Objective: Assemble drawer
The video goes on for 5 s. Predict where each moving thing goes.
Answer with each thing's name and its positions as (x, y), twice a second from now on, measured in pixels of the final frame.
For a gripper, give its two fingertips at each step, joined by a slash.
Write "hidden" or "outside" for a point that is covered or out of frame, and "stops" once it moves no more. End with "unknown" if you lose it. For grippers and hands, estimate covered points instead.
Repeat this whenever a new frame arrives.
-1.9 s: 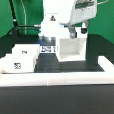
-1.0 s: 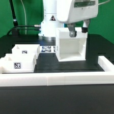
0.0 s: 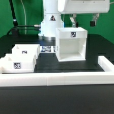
white drawer housing: (71, 45) (71, 45) (71, 45) (71, 45) (71, 45) (71, 45) (71, 46) (70, 50) (70, 54) (70, 54) (72, 53)
gripper: (78, 27)/(92, 26) (77, 26)/(93, 25) (77, 26)/(92, 25) (75, 32)/(90, 29) (80, 33)/(87, 32) (83, 33)/(84, 33) (82, 34)/(83, 34) (82, 38)/(84, 38) (83, 41)/(84, 41) (83, 41)/(85, 41) (89, 41)/(90, 41)

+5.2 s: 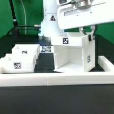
white drawer housing: (74, 53) (78, 52) (80, 53) (81, 54) (86, 55) (91, 56) stops
gripper: (90, 40)/(91, 40) (89, 40)/(90, 40) (90, 42)/(90, 42) (90, 42)/(91, 42) (94, 43)/(95, 43) (102, 46)/(103, 46) (102, 47)/(103, 47) (100, 47)/(103, 47) (98, 46)/(109, 46) (91, 32)/(105, 29) (83, 34)/(101, 30)

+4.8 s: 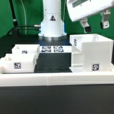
gripper: (90, 32)/(104, 28) (71, 32)/(92, 28) (67, 33)/(89, 28) (46, 36)/(66, 33) (41, 36)/(61, 34) (34, 45)/(52, 43) (30, 50)/(48, 49) (26, 56)/(44, 55) (26, 62)/(44, 62) (26, 63)/(43, 63) (33, 63)/(36, 63)

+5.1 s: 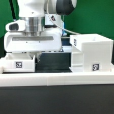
white drawer with knob: (19, 63) (19, 63) (25, 59) (28, 59) (33, 60) (38, 61) (42, 62) (45, 63) (46, 64) (47, 65) (47, 65)
gripper: (33, 63)/(36, 63) (34, 63)/(35, 63) (40, 58)/(41, 58) (41, 59)/(42, 59) (40, 59)/(40, 59) (40, 59)/(40, 58) (42, 59)/(43, 58) (43, 60)/(43, 59) (43, 61)/(43, 60) (43, 61)/(43, 61) (36, 61)/(37, 61)

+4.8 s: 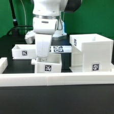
white drawer with knob: (48, 65) (45, 65) (43, 64) (46, 65) (50, 66) (53, 68) (59, 69) (62, 69) (64, 69) (66, 68) (68, 68)
gripper: (43, 61)/(43, 61) (34, 61)/(35, 61) (37, 61)/(37, 61) (38, 63)/(38, 62) (41, 64)/(41, 63) (45, 66)/(45, 65) (51, 66)/(51, 66) (53, 66)/(53, 66) (57, 66)/(57, 65) (57, 66)/(57, 65) (60, 66)/(60, 65)

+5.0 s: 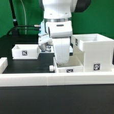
white drawer housing: (93, 57) (93, 57) (93, 57) (94, 56) (94, 56) (93, 56) (92, 56) (92, 56) (93, 56) (95, 56) (95, 56)
white drawer with knob: (68, 68) (68, 68) (70, 68) (71, 68) (71, 68) (70, 68) (69, 68) (69, 68) (74, 68) (83, 67) (87, 67)
gripper: (60, 66)/(60, 65) (60, 66)/(60, 65) (61, 66)/(61, 65) (62, 66)/(62, 65) (64, 68)/(62, 62) (56, 59)/(53, 52) (43, 58)/(41, 51) (41, 65)/(39, 57) (50, 70)/(48, 61) (58, 69)/(56, 59) (66, 69)/(63, 59)

